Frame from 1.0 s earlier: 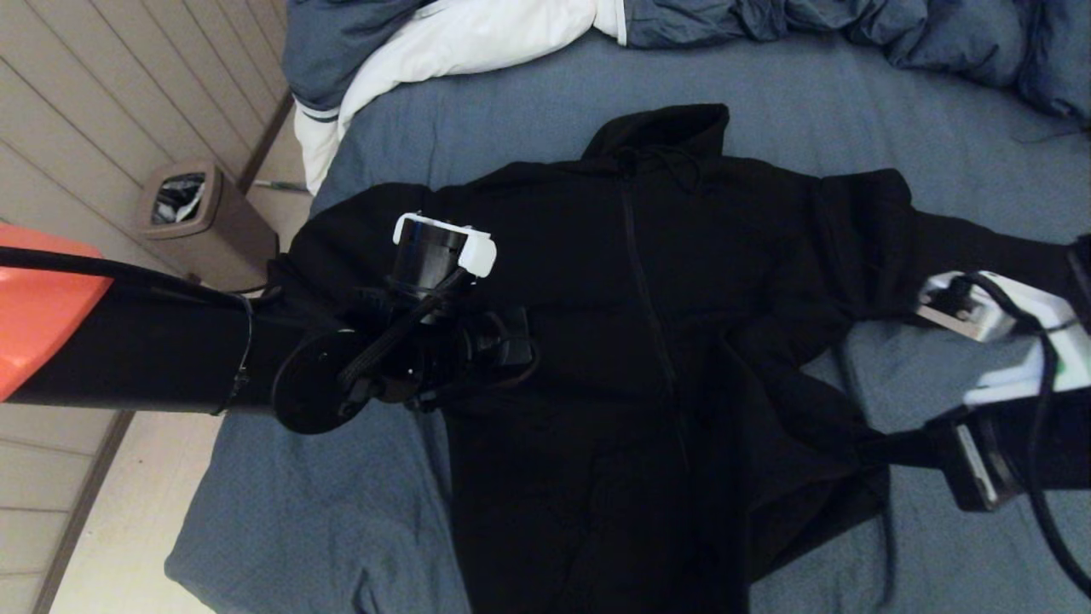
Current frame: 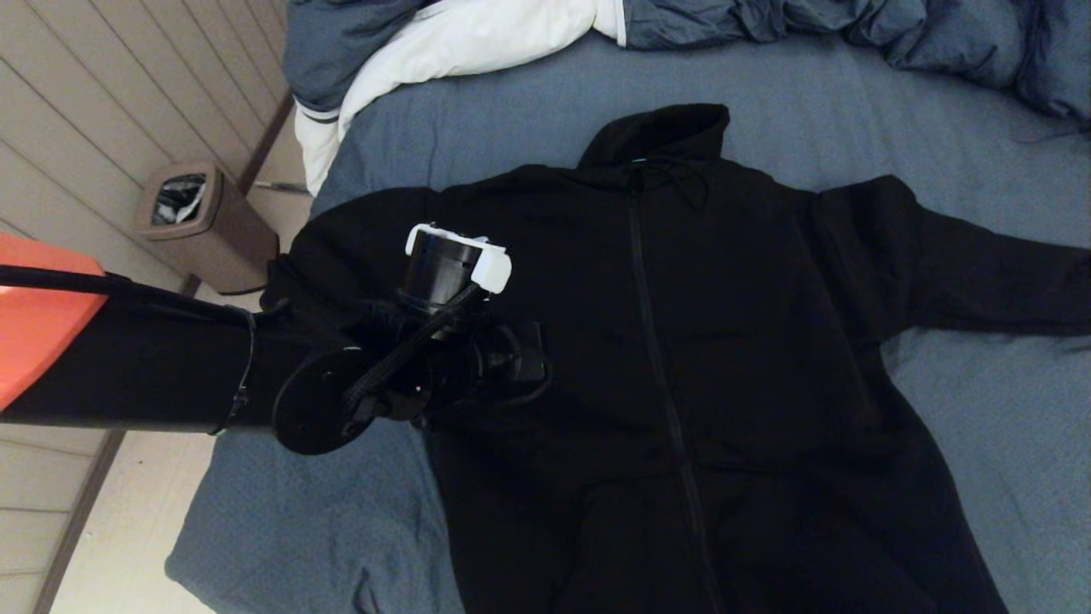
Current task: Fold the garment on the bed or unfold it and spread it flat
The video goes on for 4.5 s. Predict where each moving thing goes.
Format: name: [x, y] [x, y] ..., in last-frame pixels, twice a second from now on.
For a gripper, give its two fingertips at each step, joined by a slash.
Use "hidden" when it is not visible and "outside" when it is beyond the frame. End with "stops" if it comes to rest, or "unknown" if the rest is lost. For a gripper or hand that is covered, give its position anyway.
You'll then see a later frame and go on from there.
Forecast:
robot's left gripper: [532, 346]/[534, 346] [534, 352]/[535, 352] [516, 304]/[518, 304] [262, 235]/[264, 234] outside outside outside outside outside outside
robot's right gripper: outside outside [993, 572]/[1048, 536] [1076, 459]/[1079, 457] outside outside outside outside stops

